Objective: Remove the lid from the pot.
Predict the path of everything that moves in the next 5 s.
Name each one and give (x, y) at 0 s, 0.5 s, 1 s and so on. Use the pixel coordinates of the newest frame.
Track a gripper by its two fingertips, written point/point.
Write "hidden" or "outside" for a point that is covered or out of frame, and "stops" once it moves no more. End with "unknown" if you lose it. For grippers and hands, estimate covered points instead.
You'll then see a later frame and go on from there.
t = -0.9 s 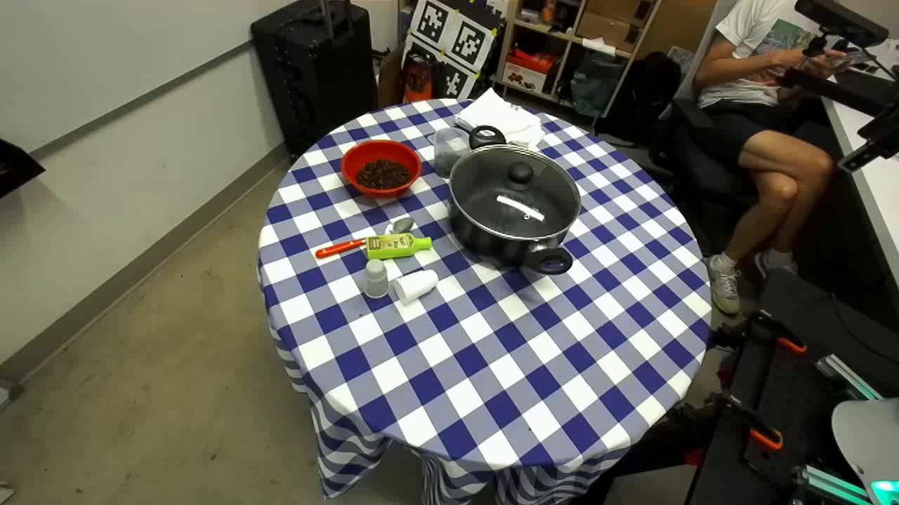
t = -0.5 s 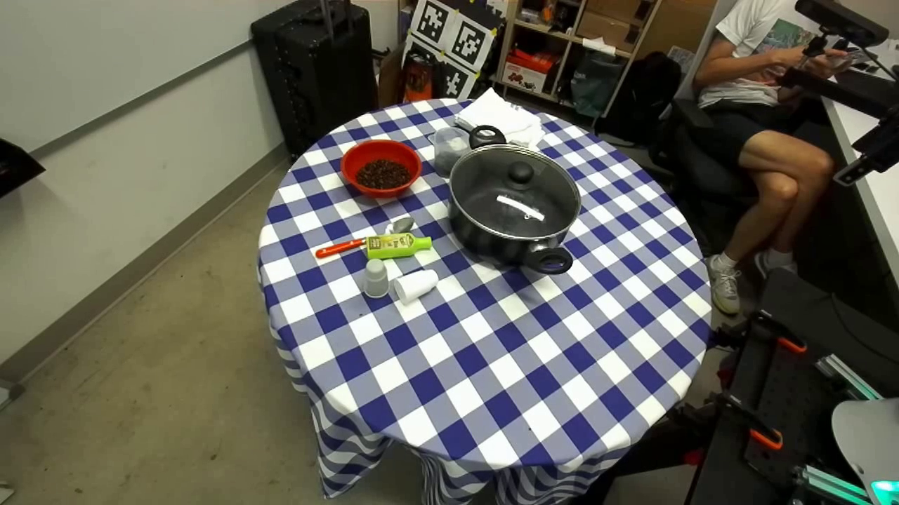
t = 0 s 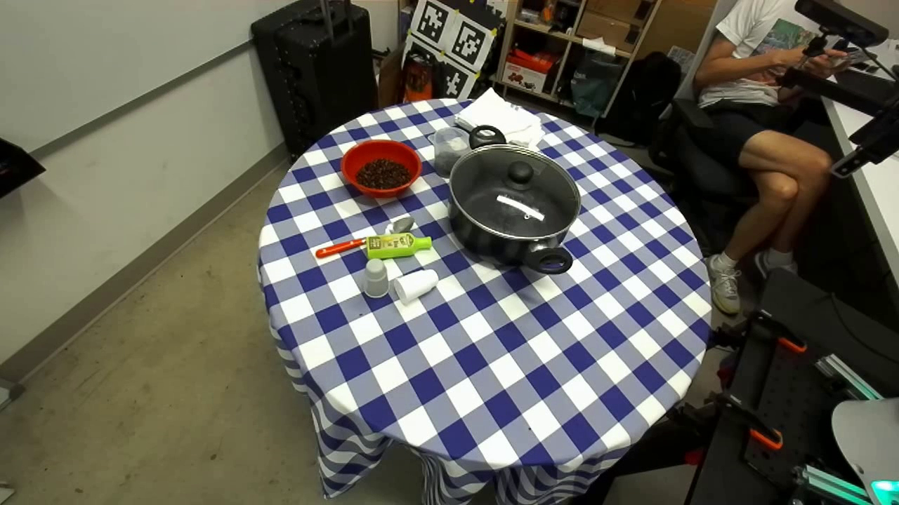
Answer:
gripper: (854, 142)/(836, 172) (760, 118)/(743, 147) (665, 95)/(650, 128) (607, 82)/(591, 115) (559, 99)/(545, 128) (539, 133)/(527, 161) (529, 159)/(518, 187) (528, 160)/(518, 189) (526, 157)/(516, 186) (528, 159)/(518, 184) (524, 166)/(518, 181)

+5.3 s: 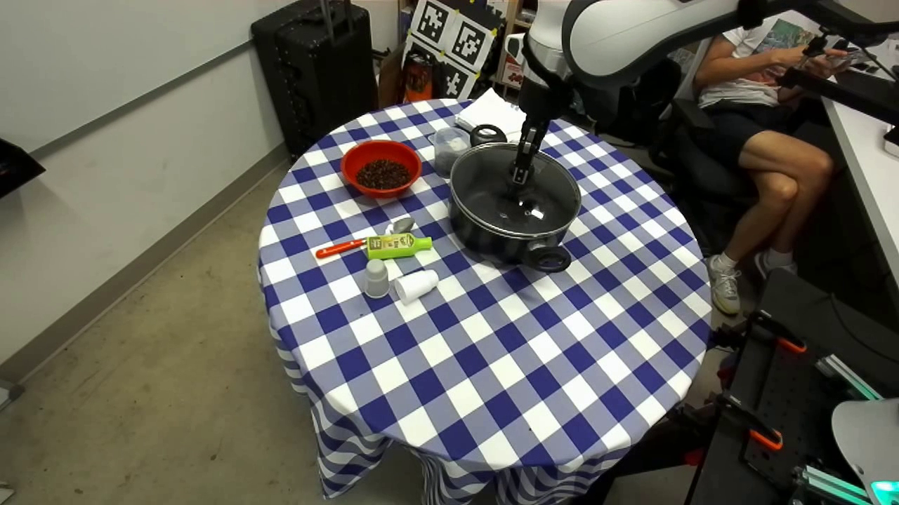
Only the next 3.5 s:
glass pot lid with black knob: (515, 188) (538, 142) (624, 104) (640, 146) (656, 189) (652, 217) (636, 230) (631, 231)
gripper: (524, 165)/(519, 180) (547, 114)/(545, 130) (637, 75)/(635, 91) (692, 130)/(688, 144) (683, 173)/(675, 185) (659, 204)/(650, 215) (647, 214)/(637, 224) (641, 216)/(631, 226)

